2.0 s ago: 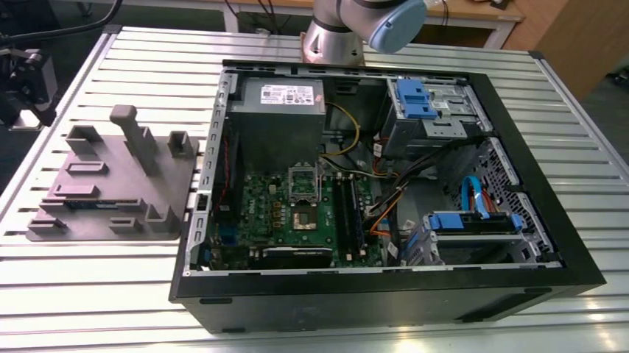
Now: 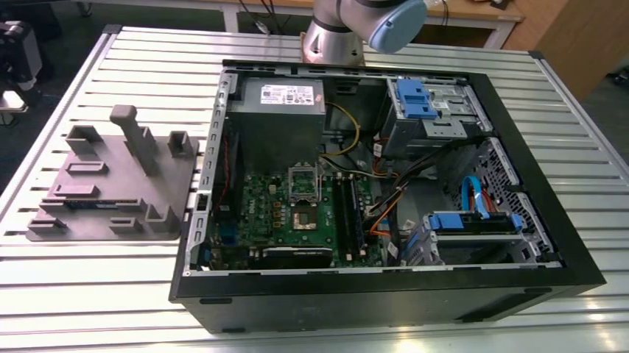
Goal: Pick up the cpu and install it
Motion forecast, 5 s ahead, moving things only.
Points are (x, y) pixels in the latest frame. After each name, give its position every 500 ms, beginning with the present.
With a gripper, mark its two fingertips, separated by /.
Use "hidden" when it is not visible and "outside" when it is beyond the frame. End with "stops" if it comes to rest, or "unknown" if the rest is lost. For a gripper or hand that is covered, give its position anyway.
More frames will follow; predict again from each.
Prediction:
silver square CPU: (10, 102) hidden hidden hidden hidden hidden hidden hidden hidden hidden (0, 72)
gripper: (40, 100)/(8, 100) (33, 91)/(0, 91) (26, 82)/outside (18, 72)/outside (16, 69)/outside (16, 69)/outside (17, 69)/outside (18, 69)/outside (21, 69)/outside (23, 70)/outside (26, 70)/outside

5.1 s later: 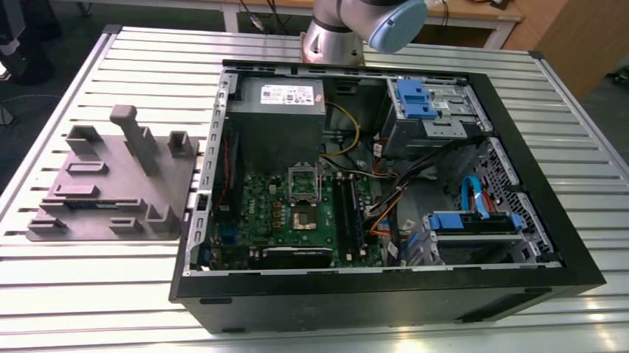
silver square CPU: (0, 72) (1, 71) (1, 70) (3, 70) (4, 70) (6, 70) (8, 70) (10, 70) (12, 70) stops
gripper: (26, 70)/outside (29, 70)/outside (31, 70)/outside (33, 70)/outside (36, 70)/(1, 70) (37, 70)/(3, 70) (40, 70)/(5, 70) (42, 70)/(7, 70) (44, 70)/(9, 70) stops

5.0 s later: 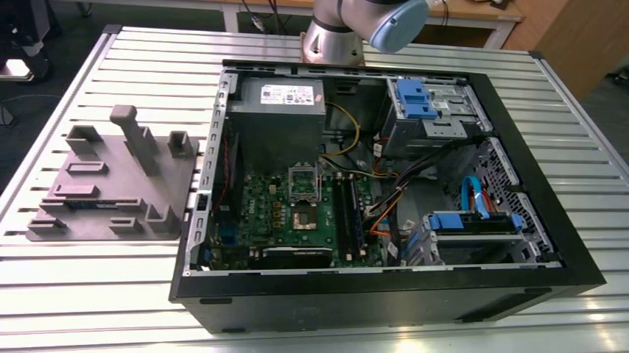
silver square CPU: (16, 70) (18, 70) (21, 70) (23, 70) (25, 70) stops
gripper: (48, 71)/(13, 70) (49, 71)/(15, 70) (51, 71)/(17, 70) (53, 71)/(19, 70) (55, 71)/(21, 70) (58, 71)/(23, 70) (60, 71)/(25, 71) (60, 71)/(26, 71) (58, 68)/(24, 68) stops

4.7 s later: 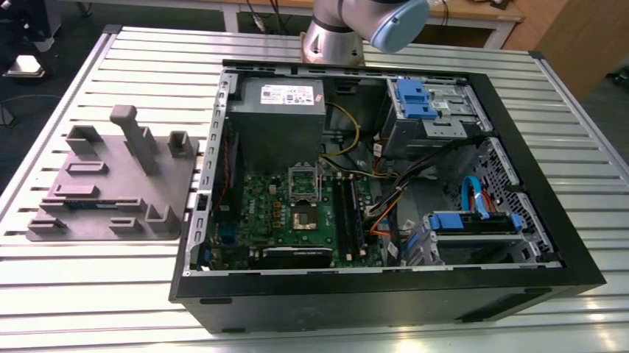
silver square CPU: (27, 67) (28, 67) (30, 67) (33, 67) (35, 67) (37, 67) (38, 67) (40, 67) (43, 67) stops
gripper: (57, 67)/(22, 66) (59, 67)/(24, 66) (61, 67)/(26, 66) (64, 67)/(29, 66) (66, 67)/(31, 66) (67, 67)/(32, 67) (68, 67)/(33, 67) (70, 67)/(36, 67) (73, 67)/(38, 67) stops

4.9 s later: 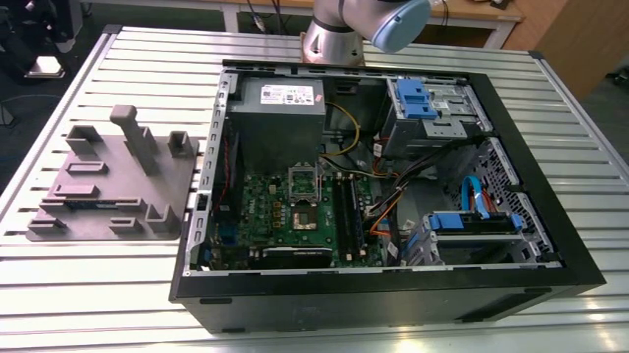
silver square CPU: (47, 67) (49, 67) (50, 67) (52, 67) (54, 67) (57, 68) (60, 68) (63, 69) stops
gripper: (77, 68)/(42, 67) (78, 68)/(44, 67) (80, 68)/(45, 67) (81, 68)/(47, 67) (83, 68)/(49, 67) (86, 68)/(52, 67) (92, 68)/(58, 68) (94, 70)/(60, 69) stops

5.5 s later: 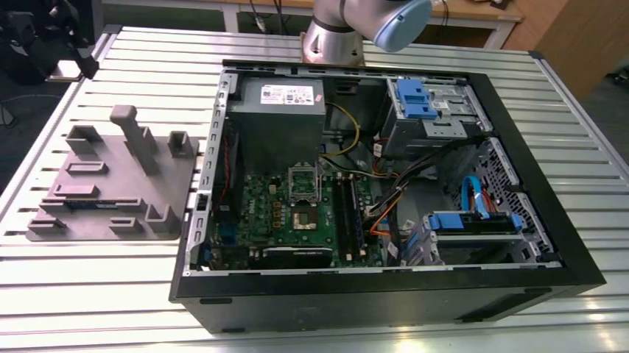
silver square CPU: (67, 71) (71, 71) (81, 71) (89, 71) (97, 72) (98, 72) (100, 72) (101, 73) (102, 73) stops
gripper: (96, 72)/(62, 71) (100, 72)/(66, 71) (110, 73)/(76, 71) (120, 73)/(86, 72) (125, 73)/(92, 72) (127, 73)/(93, 72) (127, 74)/(94, 72) (127, 75)/(93, 73) (128, 75)/(95, 74) (132, 75)/(98, 74) (136, 75)/(102, 74)

